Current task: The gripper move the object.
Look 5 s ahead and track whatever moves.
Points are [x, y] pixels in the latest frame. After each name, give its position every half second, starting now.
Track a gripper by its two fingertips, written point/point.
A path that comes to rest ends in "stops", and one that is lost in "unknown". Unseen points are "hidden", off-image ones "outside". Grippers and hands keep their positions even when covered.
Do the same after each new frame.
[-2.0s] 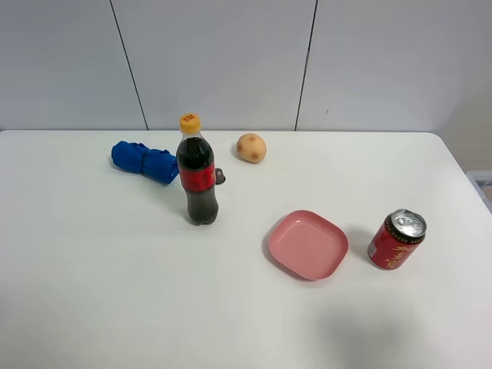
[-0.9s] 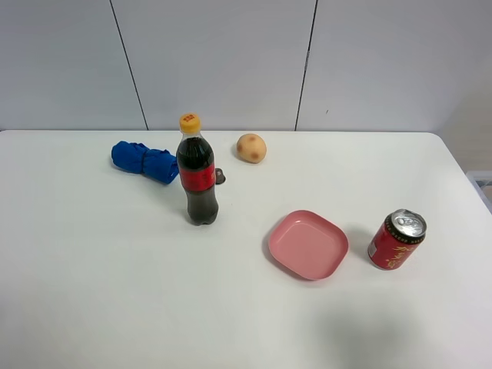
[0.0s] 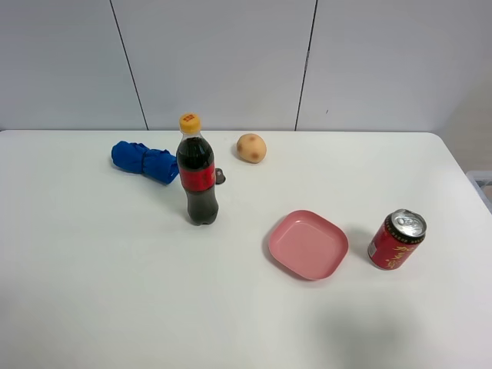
rolled blue cloth: [145, 161] [145, 161] [145, 161] [145, 161] [145, 161] [145, 161] [145, 161] [145, 161] [144, 159] [140, 153] [123, 98]
black robot gripper: outside [43, 169]/[43, 165] [92, 138]/[91, 133] [109, 139]/[106, 122] [120, 146]/[116, 114] [131, 153]/[126, 107] [138, 163]/[135, 118] [145, 174]/[144, 134] [148, 175]/[148, 144] [147, 163]/[143, 146] [131, 105]/[126, 92]

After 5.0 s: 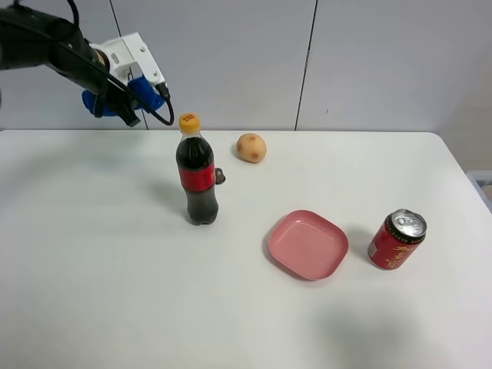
rolled blue cloth: [123, 98] [189, 60] [229, 83] [262, 121] [278, 150] [292, 166] [293, 165] [290, 175] [282, 176] [285, 181] [285, 181]
black robot gripper: [131, 105]/[126, 92] [195, 69]/[191, 55] [234, 93]/[232, 78] [266, 131]/[266, 117] [283, 159]/[282, 145] [297, 174]/[295, 161] [298, 171]/[292, 159] [296, 181]/[289, 170] [288, 182]/[281, 171] [293, 197]/[274, 160] outside

